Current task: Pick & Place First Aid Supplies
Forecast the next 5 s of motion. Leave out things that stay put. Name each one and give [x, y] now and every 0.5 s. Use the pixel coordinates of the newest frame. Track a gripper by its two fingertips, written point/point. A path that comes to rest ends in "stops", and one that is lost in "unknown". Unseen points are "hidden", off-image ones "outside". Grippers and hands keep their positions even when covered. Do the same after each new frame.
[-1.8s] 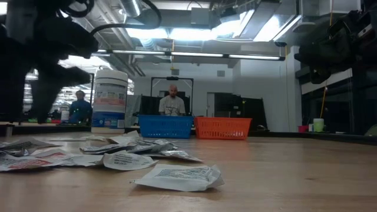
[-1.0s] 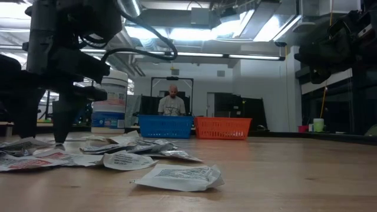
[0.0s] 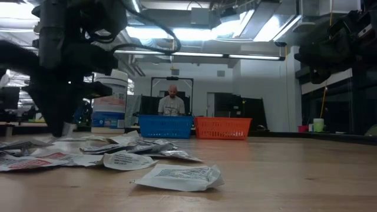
small white packet: [63, 132] [85, 104] [140, 81] [160, 85] [157, 102] [155, 105] [155, 105] hidden hidden hidden hidden
robot's left gripper: [59, 134]/[58, 134] [92, 95]/[92, 95] [142, 77]/[142, 77] [157, 83]/[157, 83] [156, 100]/[156, 99] [152, 103]/[153, 103] [150, 103]/[155, 102] [156, 97]/[161, 97] [161, 92]/[164, 90] [146, 78]/[144, 76] [97, 84]/[85, 79]

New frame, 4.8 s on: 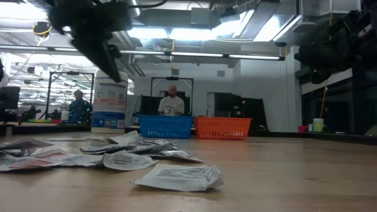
flat white packet: [66, 140] [66, 140] [66, 140] [66, 140] [68, 139] [70, 139] [64, 127] [78, 100] [135, 78] [165, 75] [163, 97]
robot's left gripper: [117, 82]/[110, 76] [101, 77]/[84, 75] [87, 102]/[74, 102] [77, 128]/[69, 131] [69, 143]/[63, 145] [69, 144]/[67, 145] [51, 132]/[51, 132] [76, 90]/[76, 90] [146, 70]/[146, 70] [180, 65]/[180, 65] [164, 98]/[164, 97]

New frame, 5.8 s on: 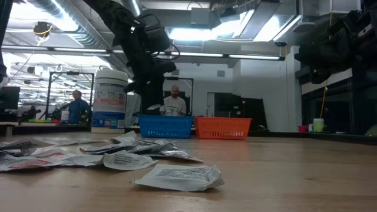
robot's left gripper: [157, 107]/[162, 105] [164, 104]/[171, 101] [162, 103]/[170, 99] [156, 109]/[160, 106] [165, 115]/[167, 111] [169, 105]/[171, 104] [165, 92]/[161, 84] [148, 110]/[142, 106] [158, 115]/[155, 115] [164, 99]/[162, 99] [136, 89]/[126, 85]

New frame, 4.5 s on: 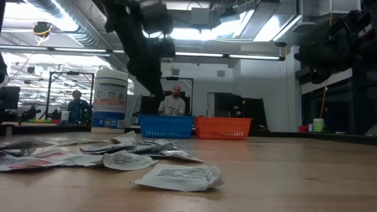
white printed wipe packet: [5, 146] [5, 146] [5, 146] [5, 146] [5, 146] [5, 146] [5, 146] [5, 146] [6, 143] [9, 137] [11, 132]
robot's left gripper: [164, 99]/[162, 99] [136, 89]/[126, 85] [90, 87]/[70, 80] [28, 72]/outside outside outside outside [1, 109]/outside outside outside outside

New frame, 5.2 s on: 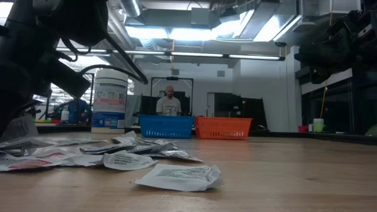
white printed wipe packet: [12, 130] [32, 115] [78, 87] [145, 72] [169, 84] [165, 103] hidden hidden hidden hidden hidden
robot's left gripper: outside outside [83, 96]/[83, 95] [166, 79]/[166, 79] [179, 91]/[179, 91] [166, 111]/[166, 111] [164, 112]/[169, 109] [171, 93]/[177, 88] [173, 84]/[175, 82] [145, 77]/[135, 72] [74, 56]/[37, 41]

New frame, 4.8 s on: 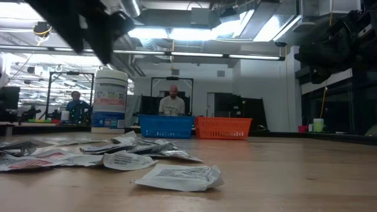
white printed wipe packet: [26, 145] [26, 145] [26, 145] [18, 146] [14, 135] [32, 104] [81, 72] [127, 57] [160, 69] [167, 87] [163, 107]
robot's left gripper: [104, 62]/[79, 51] [43, 83]/outside [42, 128]/outside [49, 143]/[19, 151] [19, 149]/[19, 149] [38, 84]/[38, 84] [90, 52]/[90, 52] [145, 54]/[145, 54] [179, 66]/[179, 66] [174, 81]/[174, 81] [172, 107]/[172, 106]

